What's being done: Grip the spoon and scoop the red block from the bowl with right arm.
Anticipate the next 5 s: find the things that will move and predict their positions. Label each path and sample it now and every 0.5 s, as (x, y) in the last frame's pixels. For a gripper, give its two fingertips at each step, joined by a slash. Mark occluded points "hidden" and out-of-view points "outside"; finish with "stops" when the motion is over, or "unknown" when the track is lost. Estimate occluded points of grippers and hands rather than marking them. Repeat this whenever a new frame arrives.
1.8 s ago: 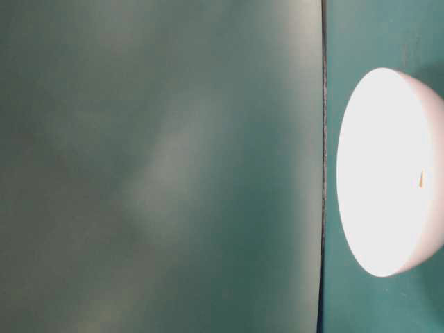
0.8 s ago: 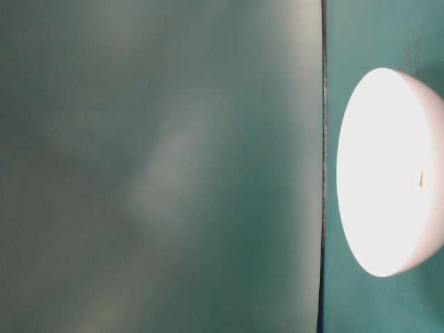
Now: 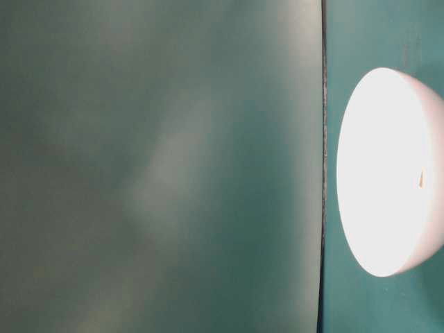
pink plastic spoon: hidden hidden hidden hidden hidden hidden hidden (385, 12) (287, 30) (266, 42) (302, 44)

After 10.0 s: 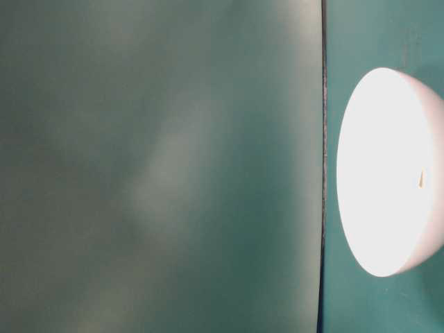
pink plastic spoon: hidden hidden hidden hidden (375, 46) (377, 75) (379, 106) (382, 136) (383, 165) (377, 177) (367, 154)
red block: (428, 178) (428, 178) (428, 178) (428, 178) (428, 178) (428, 178) (428, 178) (421, 201) (413, 224) (406, 236) (416, 215)
robot's right gripper: outside outside outside outside outside (199, 18)/(209, 37) (309, 81)/(300, 81) (337, 112)/(325, 105) (338, 145)/(327, 134) (322, 161)/(314, 149) (298, 142)/(298, 131)

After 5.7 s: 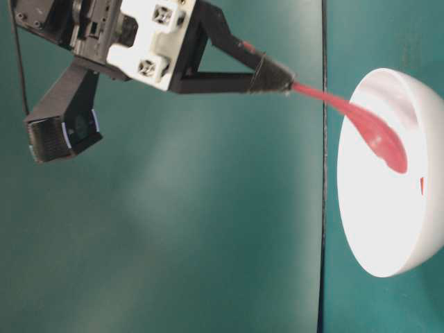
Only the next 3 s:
pink plastic spoon: (354, 120) (386, 113) (382, 165) (372, 184) (359, 176) (317, 161) (250, 134)
red block: (429, 186) (429, 186) (415, 227) (403, 240) (383, 235) (332, 212) (256, 185)
robot's right gripper: (288, 98)/(286, 91) (340, 94)/(330, 88) (332, 146)/(325, 133) (321, 168)/(316, 152) (303, 157)/(305, 140) (280, 126)/(288, 114) (224, 71)/(241, 71)

